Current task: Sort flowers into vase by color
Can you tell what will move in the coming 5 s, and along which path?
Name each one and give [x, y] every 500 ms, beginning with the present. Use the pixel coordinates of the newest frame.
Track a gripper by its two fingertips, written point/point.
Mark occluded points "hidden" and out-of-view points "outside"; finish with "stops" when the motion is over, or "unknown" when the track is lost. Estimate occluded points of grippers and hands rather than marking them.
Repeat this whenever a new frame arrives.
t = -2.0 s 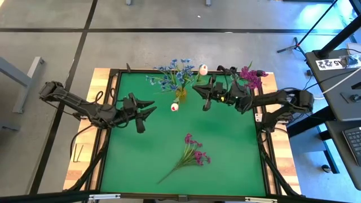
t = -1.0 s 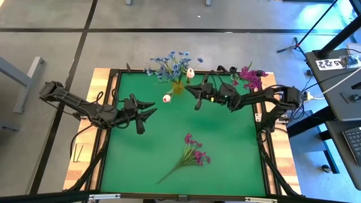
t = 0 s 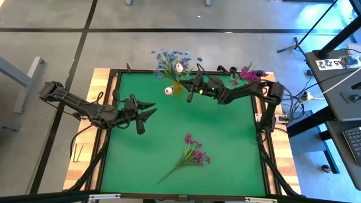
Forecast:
white-pink tulip: [179, 78] [177, 79] [177, 84] [181, 95] [184, 99] stops
white-pink tulip: [171, 89] [161, 87] [158, 93] [159, 98] stops
blue flower bunch: [173, 66] [177, 70] [176, 75] stops
yellow glass vase: [178, 88] [179, 92] [179, 97] stops
purple flower bunch: [190, 157] [190, 157] [190, 157] [190, 157] [190, 157] [190, 157] [190, 157] [189, 156] [190, 152] [196, 135] [202, 119]
robot's left gripper: [155, 104]/[157, 109] [155, 105]/[157, 109] [155, 105]/[157, 109] [155, 105]/[157, 110] [150, 107]/[151, 112] [161, 128]/[161, 133] [177, 149]/[178, 156] [177, 161]/[179, 170] [174, 158]/[177, 165] [178, 156]/[178, 156] [184, 131]/[184, 132]
robot's right gripper: [179, 82]/[179, 82] [178, 87]/[178, 87] [177, 94]/[177, 92] [182, 98]/[183, 91] [190, 103]/[191, 95] [204, 111]/[204, 102] [218, 112]/[219, 102] [218, 111]/[220, 101] [218, 111]/[220, 100] [224, 108]/[225, 98] [244, 103]/[242, 91]

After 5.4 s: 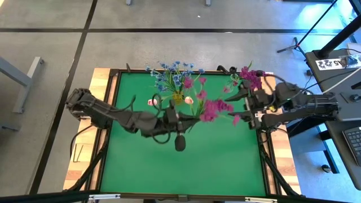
purple flower bunch: [207, 105] [209, 95] [211, 95] [217, 98] [238, 86] [259, 74] [269, 62] [267, 55] [252, 56] [240, 57] [236, 55]
robot's left gripper: [199, 119]/[199, 120] [204, 108]/[204, 108] [205, 109]/[205, 109] [206, 110]/[206, 112] [199, 104]/[202, 112] [193, 105]/[196, 114] [192, 104]/[195, 112] [192, 105]/[195, 114] stops
robot's right gripper: [229, 114]/[226, 101] [212, 116]/[209, 103] [206, 109]/[204, 99] [204, 107]/[204, 105] [225, 91]/[225, 91] [246, 71]/[246, 70] [258, 57]/[259, 56] [251, 52]/[251, 51] [243, 57]/[244, 56] [238, 62]/[238, 62] [235, 63]/[236, 62]

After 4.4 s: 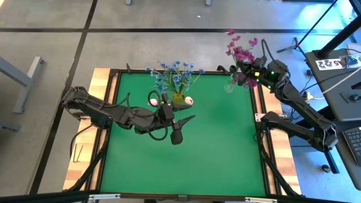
purple flower bunch: [240, 58] [237, 56] [236, 54] [238, 55] [237, 59] [234, 63] [226, 62] stops
robot's left gripper: [191, 107]/[194, 116] [191, 107]/[194, 116] [191, 108]/[194, 116] [191, 108]/[194, 116] [191, 107]/[194, 116] [191, 107]/[194, 116] [191, 107]/[194, 116] [191, 107]/[194, 115] [190, 103]/[194, 111] [191, 99]/[195, 107] [191, 99]/[194, 107]
robot's right gripper: [238, 63]/[238, 62] [236, 62]/[237, 62] [235, 60]/[236, 60] [236, 62]/[237, 61] [236, 66]/[241, 62] [240, 68]/[248, 62] [245, 69]/[254, 63] [242, 68]/[250, 60] [244, 72]/[250, 62] [244, 80]/[248, 69] [223, 87]/[229, 76]

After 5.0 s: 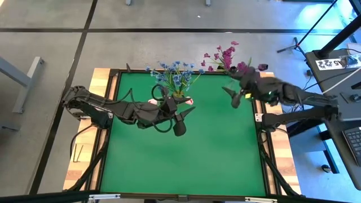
robot's left gripper: [191, 99]/[194, 107] [190, 101]/[194, 109] [190, 101]/[194, 109] [186, 101]/[190, 109] [180, 103]/[181, 106] [166, 104]/[166, 104] [165, 115]/[165, 115] [153, 116]/[153, 116] [146, 114]/[146, 114] [144, 108]/[144, 108] [144, 106]/[144, 106]
robot's right gripper: [223, 87]/[229, 76] [221, 96]/[230, 87] [225, 88]/[232, 83] [224, 90]/[228, 85] [232, 101]/[233, 95] [229, 107]/[230, 102] [228, 105]/[228, 104] [228, 110]/[228, 110] [232, 111]/[232, 111] [231, 113]/[231, 113] [230, 115]/[230, 115]

